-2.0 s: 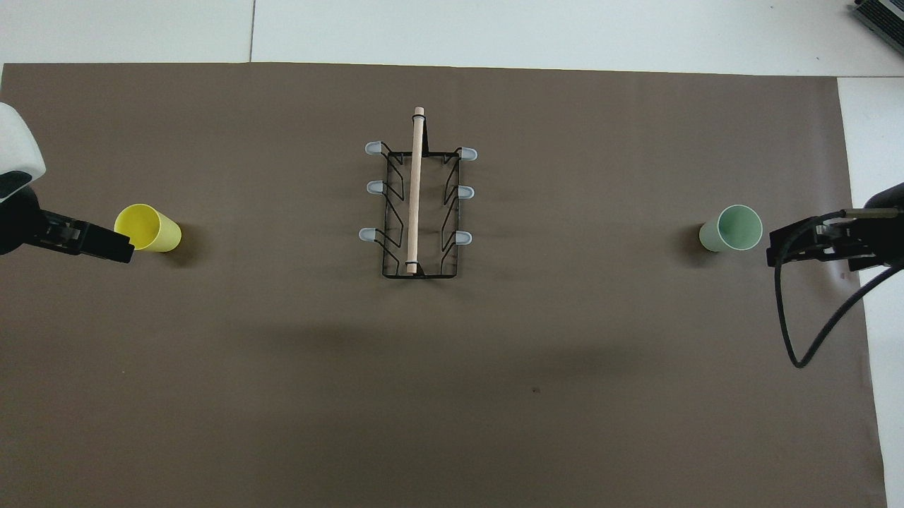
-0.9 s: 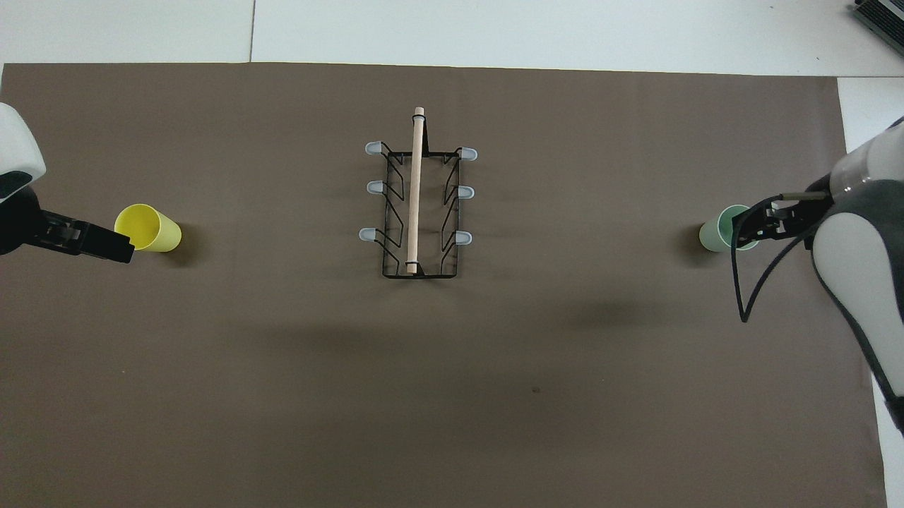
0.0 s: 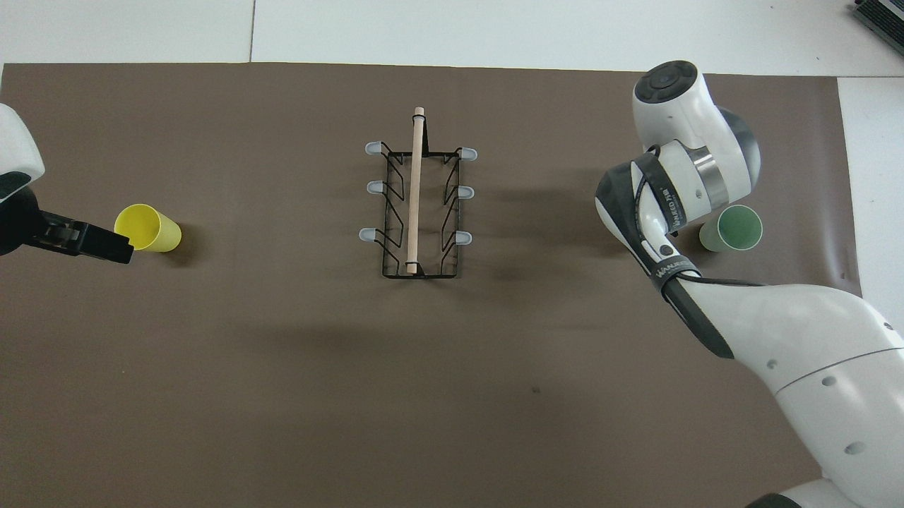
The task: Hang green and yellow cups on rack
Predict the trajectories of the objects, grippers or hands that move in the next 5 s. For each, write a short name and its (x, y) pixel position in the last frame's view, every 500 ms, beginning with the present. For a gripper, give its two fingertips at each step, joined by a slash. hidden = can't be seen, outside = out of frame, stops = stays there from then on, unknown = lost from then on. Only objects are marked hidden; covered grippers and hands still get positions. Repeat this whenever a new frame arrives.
green cup: (732, 229) (732, 229) (732, 229) (736, 233) (729, 234) hidden hidden (573, 168) (553, 158) (522, 160) (499, 186)
robot's left gripper: (125, 253)/(52, 238) (116, 245)/(43, 232) (116, 221)/(49, 215) (130, 203)/(71, 209) (139, 195)/(88, 215) (128, 176)/(95, 214) (99, 181)/(89, 231) (97, 208)/(98, 259) (104, 206)/(112, 256) (116, 204)/(130, 249) (140, 206)/(152, 251)
robot's right gripper: (713, 194)/(675, 229) (712, 206)/(706, 253) (726, 209)/(728, 257) (728, 217)/(731, 257) (726, 216)/(725, 250) (696, 214)/(682, 248) (656, 200)/(634, 231) (605, 171)/(579, 200) (560, 148)/(534, 179) (523, 144)/(496, 179) (500, 174)/(468, 206)

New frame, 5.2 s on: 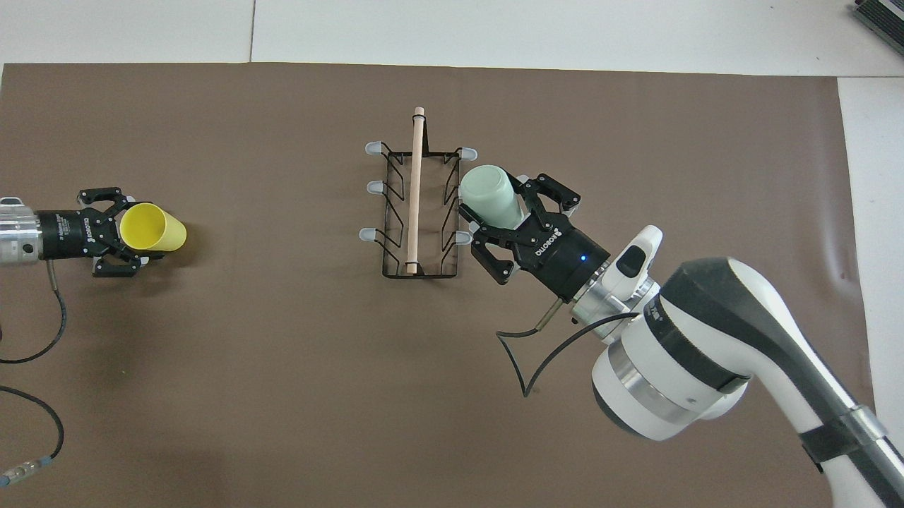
yellow cup: (153, 227) (155, 214) (154, 195) (178, 181) (212, 177) (271, 184) (309, 180) (298, 185) (304, 206) (333, 222) (354, 224)
green cup: (490, 196) (475, 205) (459, 216) (457, 219) (456, 224) (460, 230) (455, 241) stops
robot's left gripper: (149, 206)/(160, 251) (170, 208)/(178, 241) (166, 182)/(174, 218) (184, 164)/(183, 203) (208, 152)/(199, 194) (274, 152)/(246, 187) (311, 140)/(276, 170) (319, 166)/(283, 195) (315, 181)/(284, 213) (344, 195)/(315, 227) (365, 200)/(336, 229)
robot's right gripper: (495, 174)/(462, 207) (477, 182)/(446, 216) (462, 193)/(433, 226) (460, 196)/(432, 229) (458, 201)/(431, 233) (462, 208)/(437, 239) (483, 200)/(445, 242) (553, 179)/(510, 223) (646, 144)/(609, 194) (699, 140)/(667, 192) (739, 145)/(711, 198)

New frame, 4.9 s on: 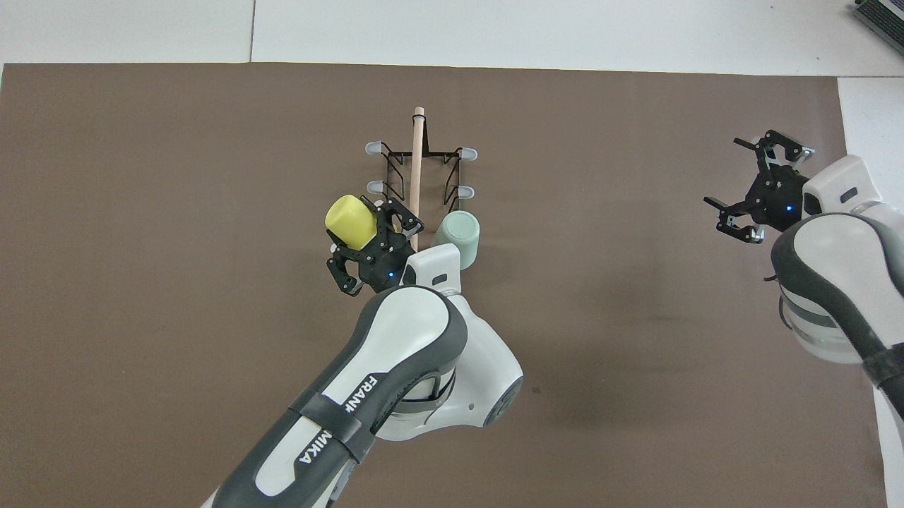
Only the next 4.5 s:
yellow cup: (353, 223) (359, 229) (365, 234) (371, 240) stops
robot's left gripper: (363, 198)/(333, 228) (380, 199)/(339, 242) (357, 190)/(306, 230) (305, 180)/(245, 204) (243, 180)/(179, 191) (192, 206)/(126, 210) (144, 226)/(77, 223) (120, 222)/(44, 217) (124, 236)/(47, 230) (106, 237)/(27, 233)
robot's right gripper: (737, 144)/(709, 197) (748, 152)/(720, 205) (768, 175)/(729, 220) (764, 214)/(707, 240) (840, 236)/(767, 246) (867, 266)/(793, 261) (861, 267)/(786, 263) (848, 254)/(772, 253) stops

